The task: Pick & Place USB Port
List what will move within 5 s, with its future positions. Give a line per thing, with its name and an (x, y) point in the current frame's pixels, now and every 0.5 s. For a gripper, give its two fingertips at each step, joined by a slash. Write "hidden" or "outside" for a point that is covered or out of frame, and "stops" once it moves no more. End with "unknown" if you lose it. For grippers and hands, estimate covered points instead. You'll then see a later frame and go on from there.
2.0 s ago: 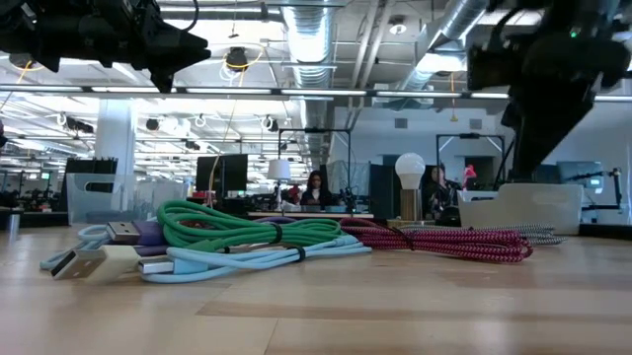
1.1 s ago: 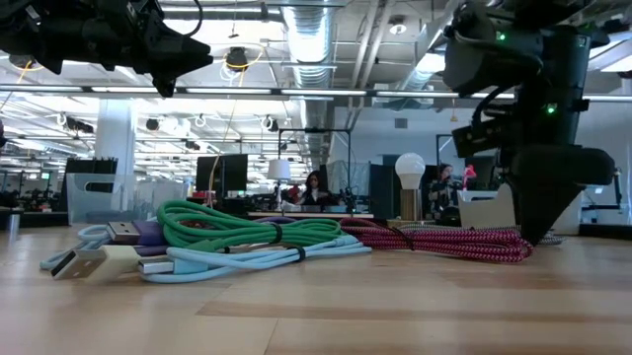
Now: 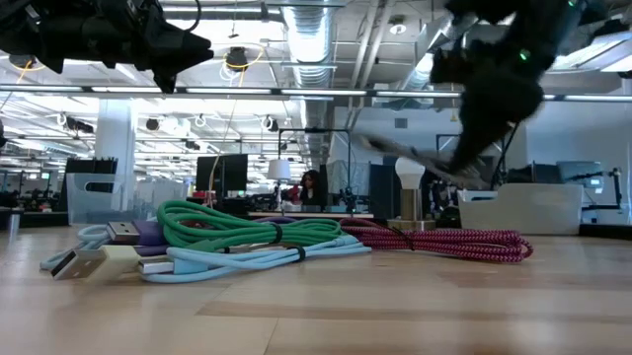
black and white braided cable: (423, 161) (364, 121) (305, 81) (252, 59) (223, 67) (223, 53) (225, 54) (225, 54) (227, 61) (210, 81) (185, 113)
robot's left gripper: (213, 55)/(210, 47) (223, 65)/(221, 57) (228, 67)/(224, 53) (228, 53)/(220, 37) (227, 48)/(219, 32) (226, 47)/(219, 33) (224, 43)/(222, 38) (224, 41)/(222, 39) (226, 49)/(225, 48) (210, 72)/(210, 70) (170, 90)/(171, 90)
robot's right gripper: (447, 172)/(447, 172) (361, 126)/(361, 126) (326, 87)/(326, 87) (265, 97)/(265, 97) (238, 97)/(238, 98) (240, 88)/(241, 88) (240, 87)/(240, 87) (239, 86)/(240, 87) (255, 84)/(258, 87) (316, 83)/(318, 85) (367, 86)/(369, 88)

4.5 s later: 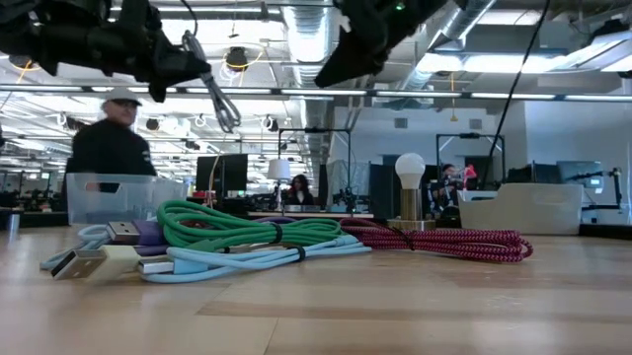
black and white braided cable: (210, 81) (185, 113) (160, 144) (138, 171) (132, 176) (133, 174) (139, 184) stops
robot's left gripper: (210, 72)/(210, 70) (170, 90)/(171, 90) (149, 121)/(150, 121) (143, 154)/(145, 154) (139, 156)/(149, 156) (160, 124)/(176, 122) (169, 115)/(184, 111) (208, 87)/(208, 75) (213, 44)/(207, 30) (215, 39)/(207, 24) (222, 58)/(215, 44)
robot's right gripper: (316, 83)/(318, 85) (367, 86)/(369, 88) (411, 118)/(412, 119) (420, 124)/(422, 125) (420, 124)/(422, 125) (420, 124)/(422, 125) (420, 124)/(422, 125) (418, 123)/(420, 124) (434, 131)/(433, 134) (465, 151)/(458, 165) (451, 189)/(441, 192)

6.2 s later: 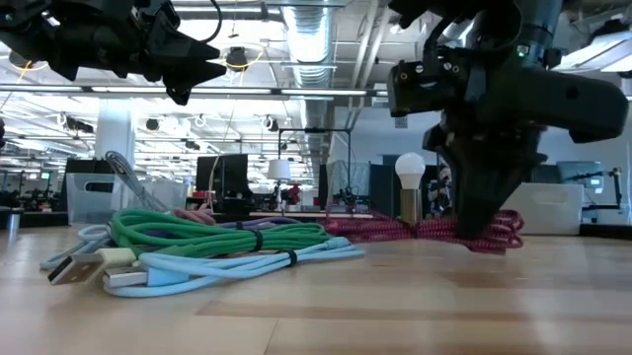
magenta braided cable: (425, 231) (371, 164) (323, 107) (298, 91) (273, 75) (250, 71) (241, 70) (240, 69) (240, 69) (214, 82) (171, 103)
robot's left gripper: (226, 70)/(219, 56) (228, 62)/(221, 48) (228, 59)/(222, 46) (228, 58)/(222, 45) (229, 56)/(222, 42) (229, 53)/(223, 39) (229, 54)/(222, 40) (227, 51)/(224, 44) (228, 51)/(227, 50) (206, 74)/(206, 73) (152, 94)/(152, 93)
robot's right gripper: (460, 236)/(458, 236) (429, 179)/(429, 179) (332, 118)/(332, 118) (294, 100)/(294, 100) (286, 91)/(286, 91) (251, 100)/(251, 100) (254, 89)/(254, 89) (253, 86)/(253, 86) (253, 88)/(255, 88) (306, 84)/(309, 83) (381, 90)/(383, 90)

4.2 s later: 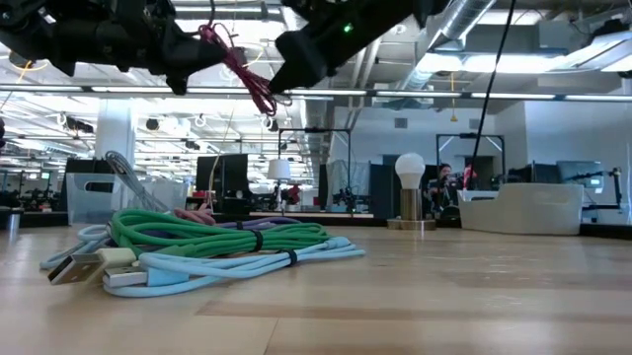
magenta braided cable: (240, 69) (197, 91) (154, 112) (143, 154) (136, 166) (141, 170) (144, 179) (147, 188) stops
robot's left gripper: (226, 57)/(226, 57) (182, 77)/(183, 76) (143, 101)/(143, 101) (141, 133)/(142, 133) (133, 145)/(136, 145) (133, 137)/(149, 139) (173, 90)/(189, 87) (216, 67)/(218, 56) (220, 47)/(209, 32) (207, 66)/(186, 49) (220, 66)/(202, 54)
robot's right gripper: (270, 90)/(275, 88) (335, 97)/(338, 96) (406, 87)/(408, 88) (427, 83)/(429, 83) (427, 82)/(429, 82) (427, 82)/(429, 82) (427, 81)/(429, 82) (427, 82)/(429, 82) (426, 83)/(428, 84) (425, 91)/(427, 91) (436, 115)/(438, 114)

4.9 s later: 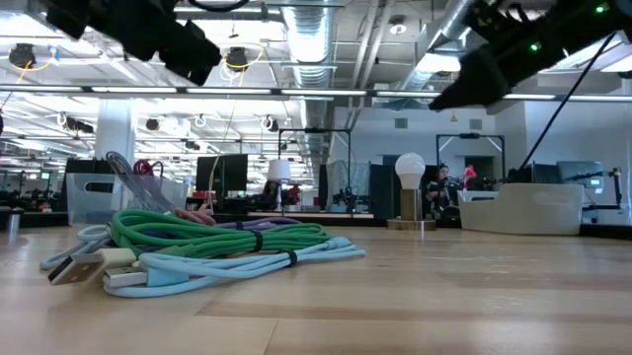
light pink cable: (190, 225) (190, 225) (190, 225) (190, 225) (190, 225) (190, 225) (190, 225) (190, 225) (190, 225) (190, 225) (212, 210)
robot's left gripper: (218, 60)/(198, 47) (230, 48)/(216, 36) (232, 43)/(219, 31) (233, 42)/(220, 29) (222, 101)/(208, 90) (216, 106)/(200, 105) (212, 133)/(198, 133) (218, 137)/(200, 136) (214, 178)/(182, 180) (195, 234)/(163, 238) (206, 237)/(203, 237)
robot's right gripper: (429, 106)/(432, 105) (463, 103)/(464, 104) (506, 76)/(506, 76) (535, 71)/(535, 71) (529, 72)/(529, 72) (526, 73)/(526, 73) (509, 88)/(509, 88) (509, 95)/(509, 95) stops

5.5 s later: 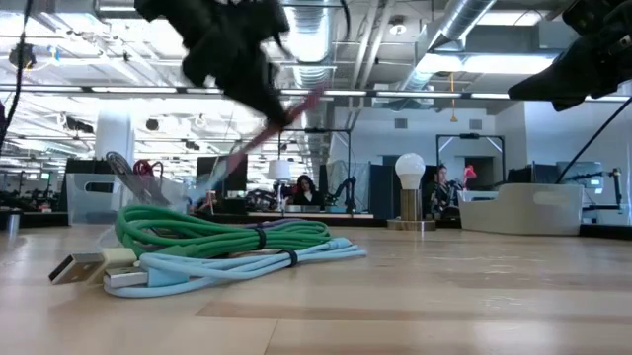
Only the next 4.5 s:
light pink cable: (267, 134) (313, 8) (342, 18) (341, 18) (340, 19) (340, 20) (340, 21) (343, 31) (354, 35) (363, 45)
robot's left gripper: (288, 126)/(287, 126) outside (354, 2)/(354, 1) outside outside outside outside (351, 15)/(351, 13) (343, 15)/(342, 13) (341, 11)/(340, 5)
robot's right gripper: (509, 94)/(509, 94) (497, 93)/(497, 94) (471, 69)/(472, 75) (424, 45)/(424, 53) (359, 39)/(361, 47) (343, 18)/(345, 27) (333, 27)/(334, 28) (337, 43)/(337, 43) (361, 49)/(361, 49) (360, 57)/(360, 57)

